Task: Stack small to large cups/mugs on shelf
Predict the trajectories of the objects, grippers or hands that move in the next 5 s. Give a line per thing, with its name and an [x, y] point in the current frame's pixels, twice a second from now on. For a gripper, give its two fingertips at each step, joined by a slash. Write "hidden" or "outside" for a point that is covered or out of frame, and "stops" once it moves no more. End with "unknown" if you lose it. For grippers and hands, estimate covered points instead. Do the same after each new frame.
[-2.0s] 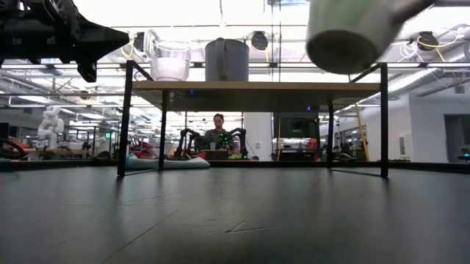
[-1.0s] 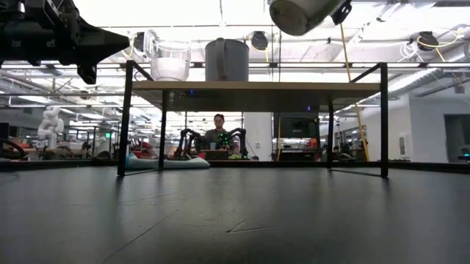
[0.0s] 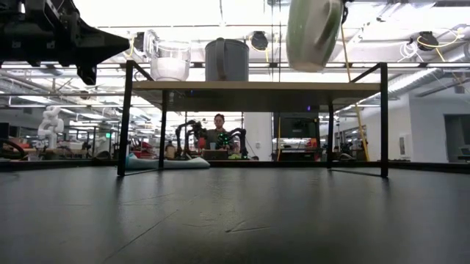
green and white mug: [314, 32] [303, 45] [305, 54] [311, 56] stops
right gripper: [315, 25]/[311, 28] [306, 37]/[303, 40] [308, 45]/[304, 48] [311, 48]/[308, 51] [311, 49]/[307, 52] [311, 49]/[306, 53] [311, 50]/[305, 53] [312, 48]/[304, 54] [312, 42]/[303, 50] [311, 26]/[303, 35] outside

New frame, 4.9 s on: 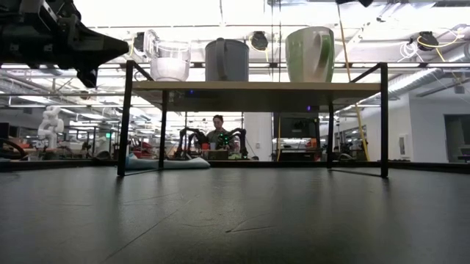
left gripper: [128, 45]/[128, 50] [121, 47]/[121, 52] [117, 49]/[117, 53] [115, 49]/[115, 53] [109, 39]/[109, 44] [111, 41]/[110, 46] [119, 56]/[118, 60] [113, 58]/[112, 62] [109, 60]/[108, 64] [108, 64]/[107, 68] [105, 68]/[104, 72]
right gripper: outside [364, 3]/[361, 7] [358, 15]/[356, 18] [362, 14]/[360, 18] [372, 10]/[369, 14] [376, 12]/[374, 16] [377, 13]/[376, 18] [377, 27]/[376, 31] [380, 41]/[379, 48] [392, 40]/[390, 55] [392, 52]/[389, 61]

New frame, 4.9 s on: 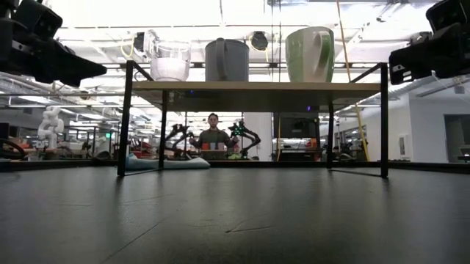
left gripper: [106, 68]/[105, 73] [103, 66]/[102, 71] [101, 65]/[100, 70] [104, 70]/[103, 74] [105, 74]/[104, 77] [99, 72]/[97, 76] [97, 71]/[95, 76] [100, 72]/[98, 77] stops

